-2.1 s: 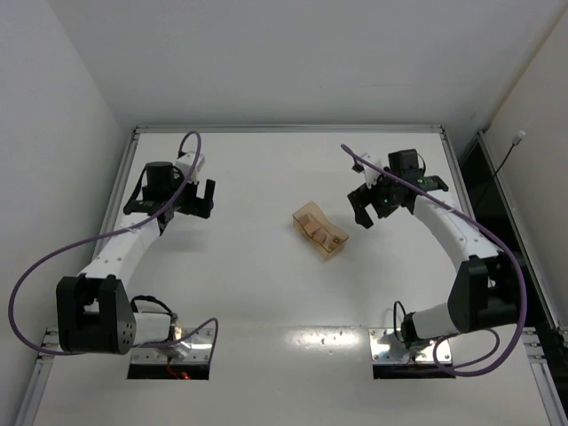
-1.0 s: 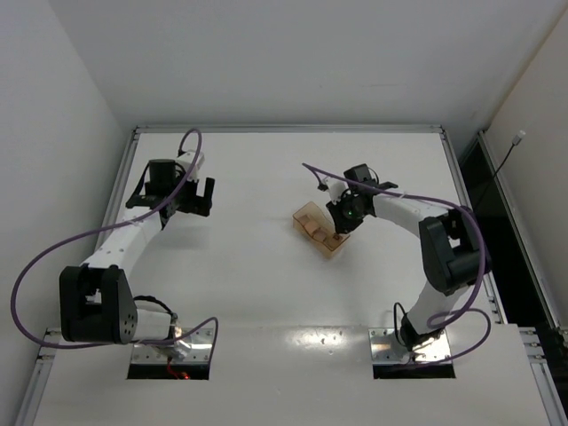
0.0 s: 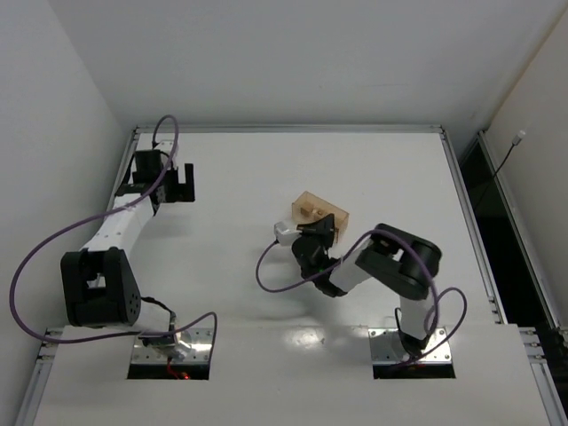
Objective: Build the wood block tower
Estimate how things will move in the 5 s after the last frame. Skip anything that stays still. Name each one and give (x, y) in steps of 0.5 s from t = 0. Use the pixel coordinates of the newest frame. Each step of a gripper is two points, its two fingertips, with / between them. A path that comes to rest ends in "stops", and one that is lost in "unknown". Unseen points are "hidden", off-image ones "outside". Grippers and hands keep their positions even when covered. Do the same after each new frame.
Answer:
translucent amber plastic bin: (320, 216) (315, 215) (304, 208) (287, 194) (317, 167) (364, 171) (401, 173) (409, 172) stops
wooden cube: (306, 209) (304, 212) (301, 214) hidden hidden (287, 231) stops
wooden cube: (317, 214) (313, 214) hidden hidden (292, 245) stops
robot's left gripper: (163, 193)/(193, 193) (162, 195)/(192, 194) (166, 193)/(195, 193) (169, 194)/(198, 194) (170, 193)/(198, 193) (174, 189)/(202, 189) (177, 191)/(204, 191) (177, 191)/(203, 191) (179, 187)/(206, 189) (177, 187)/(204, 189) (172, 187)/(201, 189)
robot's right gripper: (330, 215)/(330, 215) (321, 212)/(321, 212) (308, 209)/(308, 209) (291, 192)/(291, 192) (310, 142)/(310, 142) (382, 180)/(382, 180) (412, 177)/(412, 177) (417, 179)/(440, 179) (393, 151)/(412, 143) (334, 203)/(334, 203) (307, 228)/(307, 228)

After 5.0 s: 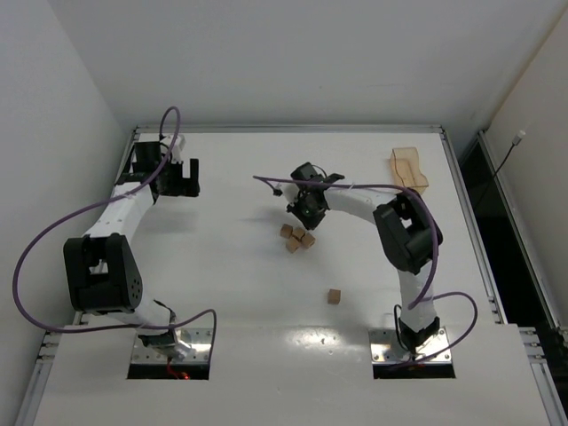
wooden cube: (292, 245) (279, 271) (277, 276) stops
wooden cube: (298, 233) (283, 260) (281, 265) stops
robot's right gripper: (307, 229)/(307, 229) (290, 260)/(290, 260) (285, 237)/(292, 221) (281, 234)/(288, 214) (286, 237)/(292, 218) (286, 238)/(291, 222) (290, 234)/(291, 229) (296, 237)/(296, 231) (297, 244)/(301, 221) (300, 235)/(314, 216) (303, 245)/(313, 232)

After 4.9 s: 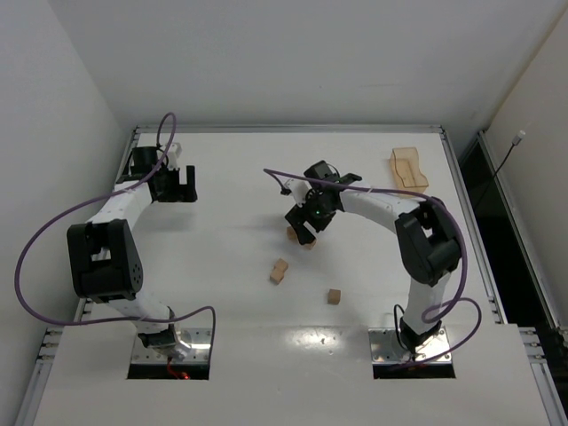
wooden cube: (309, 242) hidden hidden (310, 232) (305, 225) (294, 225) (293, 226) stops
robot's right gripper: (301, 243)/(312, 229) (307, 248)/(315, 237) (309, 248)/(312, 243) (313, 234)/(314, 228) (308, 228)/(306, 222) (299, 228)/(297, 222) (299, 229)/(297, 223) stops

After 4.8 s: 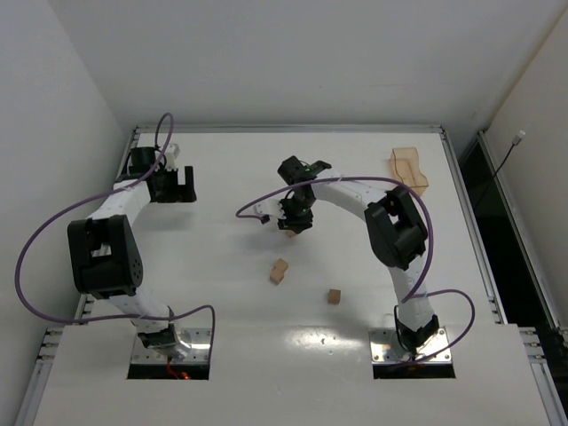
robot's right gripper: (296, 232)/(294, 226) (299, 235)/(293, 219) (296, 237)/(291, 221) (295, 237)/(290, 222) (292, 238)/(289, 229) (293, 237)/(290, 231) (290, 235)/(290, 230) (294, 237)/(293, 231) (296, 239)/(296, 229) (298, 245)/(297, 225) (296, 228)/(297, 204)

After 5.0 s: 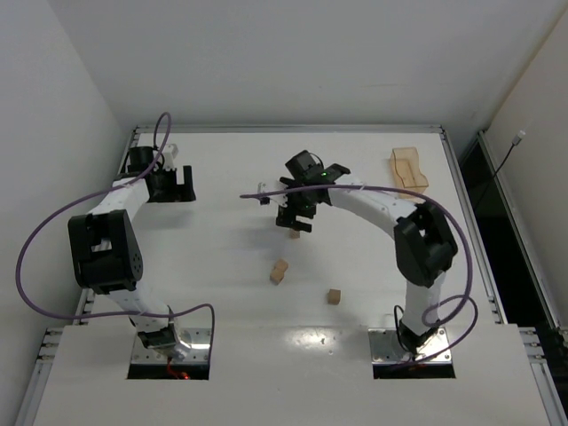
wooden cube: (281, 265) (281, 265) (281, 265) (281, 265) (281, 265) (281, 265) hidden hidden hidden (290, 222) (292, 222)
robot's left gripper: (170, 198)/(196, 198) (192, 197)/(218, 203) (241, 220)/(264, 237) (245, 231)/(266, 246) (273, 238)/(291, 251) (271, 256)/(284, 266) (275, 262)/(287, 271) (282, 263)/(287, 267) (295, 224)/(300, 228) (288, 222)/(293, 226) (293, 223)/(298, 227)
robot's right gripper: (296, 228)/(298, 204) (338, 190)/(352, 168) (365, 184)/(393, 164) (373, 210)/(399, 199) (373, 218)/(398, 208) (375, 218)/(400, 209) (377, 223)/(401, 213) (376, 224)/(399, 213) (369, 227)/(391, 217) stops

